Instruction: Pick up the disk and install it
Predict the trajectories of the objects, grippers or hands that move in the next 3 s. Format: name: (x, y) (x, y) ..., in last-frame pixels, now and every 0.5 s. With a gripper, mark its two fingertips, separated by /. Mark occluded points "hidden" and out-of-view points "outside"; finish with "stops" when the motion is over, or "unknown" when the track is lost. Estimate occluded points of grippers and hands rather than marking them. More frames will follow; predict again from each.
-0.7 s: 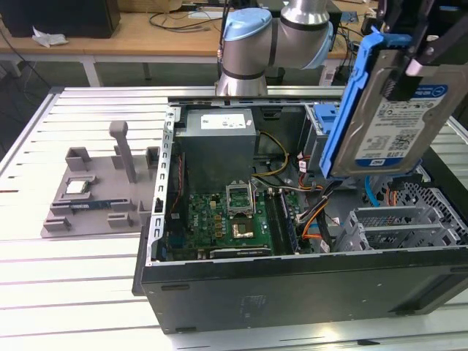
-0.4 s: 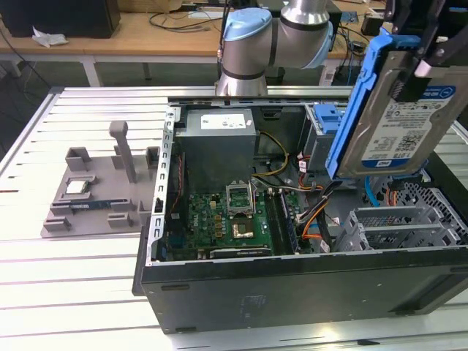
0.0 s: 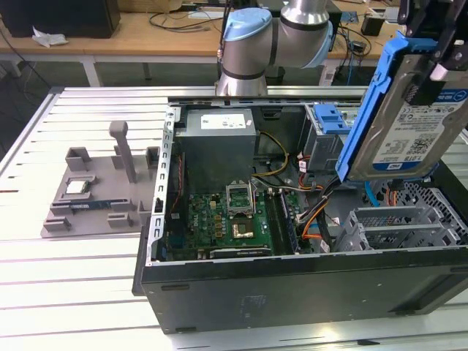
hard disk in blue caddy: (420, 112) (438, 118) (451, 125) (456, 134) (458, 144) (455, 149) (453, 151)
black robot gripper: (420, 102)/(417, 93) (439, 109)/(435, 100) (453, 117)/(449, 108) (458, 127)/(454, 118) (458, 138)/(454, 129) (455, 143)/(450, 134) (453, 146)/(448, 137)

